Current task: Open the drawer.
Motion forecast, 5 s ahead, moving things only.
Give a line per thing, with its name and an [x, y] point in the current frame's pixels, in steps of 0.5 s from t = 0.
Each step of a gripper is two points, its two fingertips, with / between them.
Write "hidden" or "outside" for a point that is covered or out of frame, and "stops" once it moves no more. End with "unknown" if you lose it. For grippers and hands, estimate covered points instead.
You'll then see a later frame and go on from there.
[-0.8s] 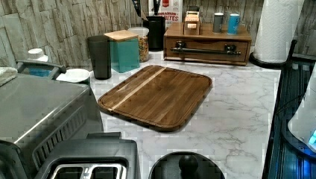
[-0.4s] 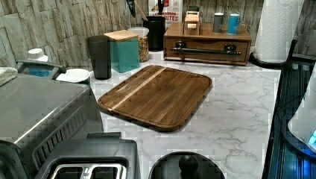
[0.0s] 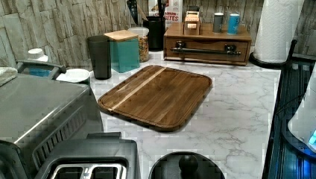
black robot gripper: [137, 24]/[161, 19] [150, 34]/[168, 30] [171, 41]/[181, 34] [183, 37]/[190, 29] [189, 41]/[195, 32] [196, 54]/[200, 43] [197, 55]/[201, 44] [200, 62]/[203, 51] [202, 65]/[205, 53] [204, 65]/[206, 56] [203, 65]/[205, 59]

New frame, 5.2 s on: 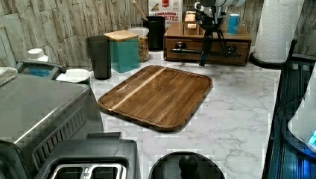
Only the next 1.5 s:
wooden drawer with black handle: [206, 46] [206, 54] [206, 59] [206, 59]
black robot gripper: [202, 66]/[203, 60] [199, 76]/[201, 70] [198, 84]/[200, 77] [196, 83]/[198, 76]

